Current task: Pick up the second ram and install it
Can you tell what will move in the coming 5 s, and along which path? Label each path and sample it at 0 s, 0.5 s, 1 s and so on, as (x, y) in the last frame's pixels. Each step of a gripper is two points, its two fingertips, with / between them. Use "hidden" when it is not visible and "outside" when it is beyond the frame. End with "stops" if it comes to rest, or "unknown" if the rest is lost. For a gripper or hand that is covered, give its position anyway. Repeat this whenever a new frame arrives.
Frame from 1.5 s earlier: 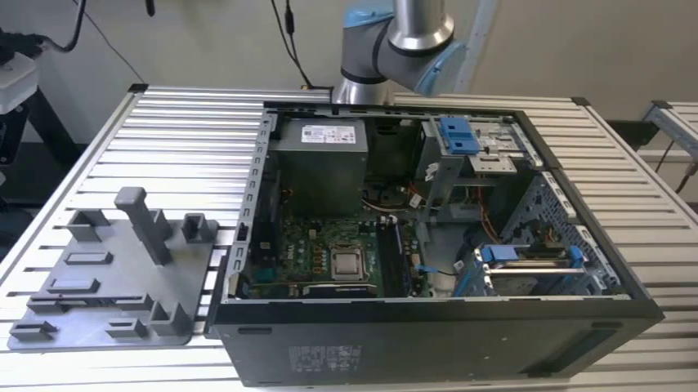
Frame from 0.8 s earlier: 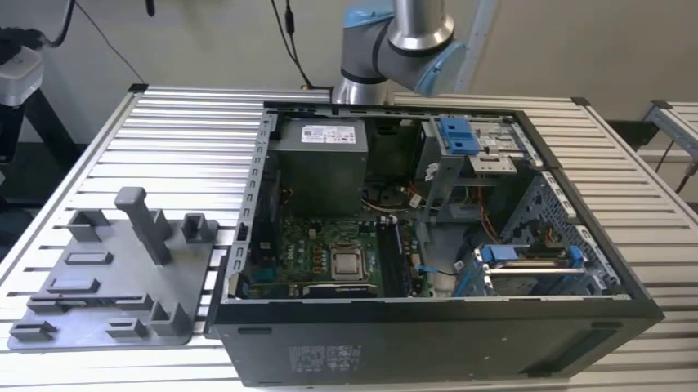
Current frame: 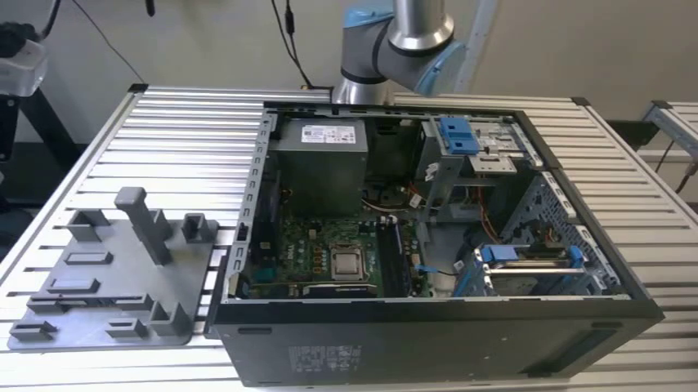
gripper: outside outside (0, 216)/outside (2, 218)/(1, 218) (3, 219)/(3, 220) (5, 221)/(4, 222) (9, 221)/(9, 221) (14, 216)/(13, 216) (11, 216)/(11, 216) (11, 216)/(11, 216) (15, 211)/(7, 222)

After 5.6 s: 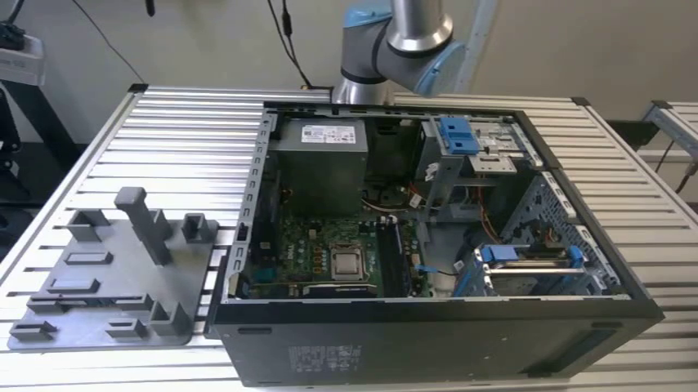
gripper: (20, 203)/(0, 229) (20, 203)/(0, 229) (20, 203)/(0, 229) (20, 203)/(1, 230) (23, 206)/(4, 233) (27, 211)/(8, 237) (30, 215)/(12, 241) (33, 218)/(16, 244) (36, 221)/(19, 247) (39, 224)/(22, 250) (42, 228)/(26, 254)

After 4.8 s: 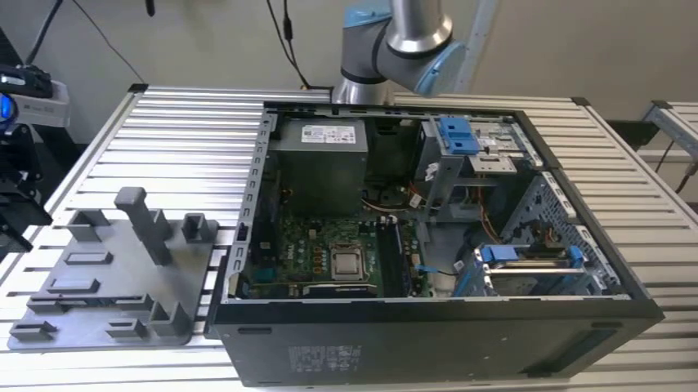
gripper: (41, 227)/(25, 252) (44, 230)/(28, 256) (48, 234)/(32, 259) (51, 237)/(36, 263) (54, 241)/(39, 266) (57, 245)/(43, 270) (60, 248)/(46, 273) (63, 251)/(49, 275) (65, 252)/(51, 277) (67, 254)/(53, 279) (68, 256)/(55, 281)

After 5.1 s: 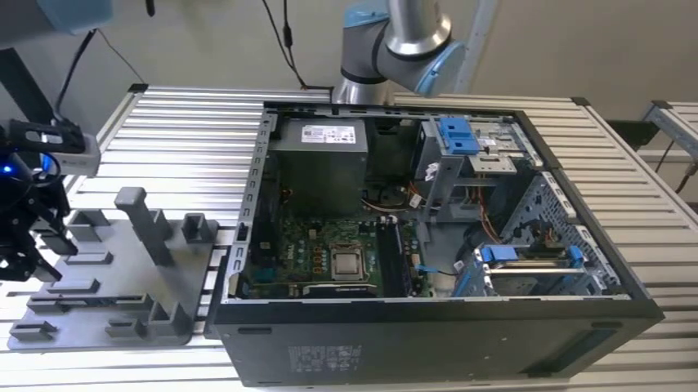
gripper: (69, 256)/(56, 281) (70, 260)/(57, 284) (71, 262)/(59, 286) (73, 264)/(62, 288) (76, 266)/(66, 290) (79, 269)/(70, 293) (82, 271)/(73, 294) (85, 272)/(77, 296) stops

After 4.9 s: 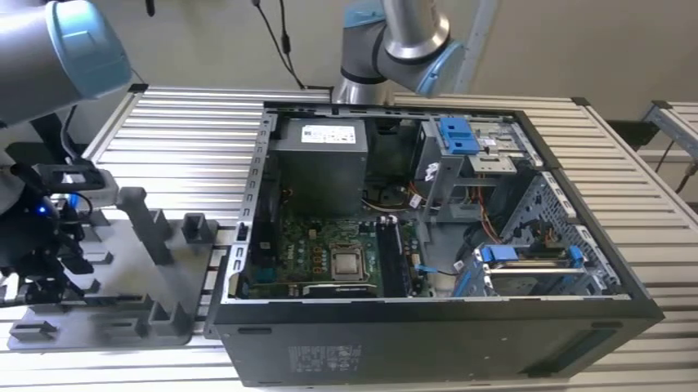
gripper: (86, 275)/(79, 299) (87, 278)/(80, 302) (89, 281)/(83, 304) (91, 284)/(85, 307) (93, 286)/(86, 309) (93, 287)/(86, 310) stops

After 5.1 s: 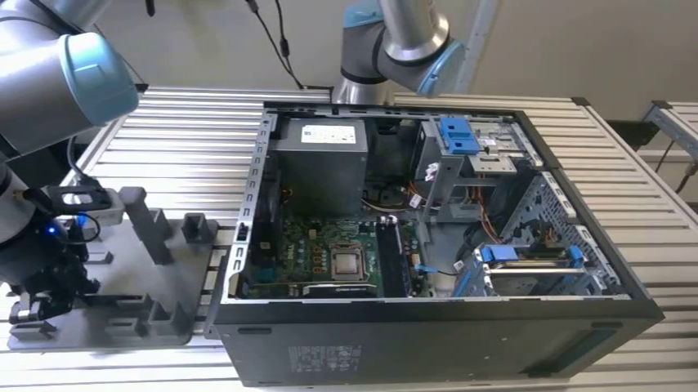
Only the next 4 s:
RAM stick: (89, 302) (89, 300) (89, 298) (89, 296) (89, 296) (88, 295) (86, 293) (84, 291) (81, 288)
gripper: (90, 295)/(87, 307) (90, 296)/(87, 306) (89, 299)/(88, 303) (88, 299)/(87, 302) (88, 299)/(87, 302) (88, 299)/(87, 302) (85, 296)/(84, 299) (83, 294)/(82, 297) (81, 290)/(80, 294)

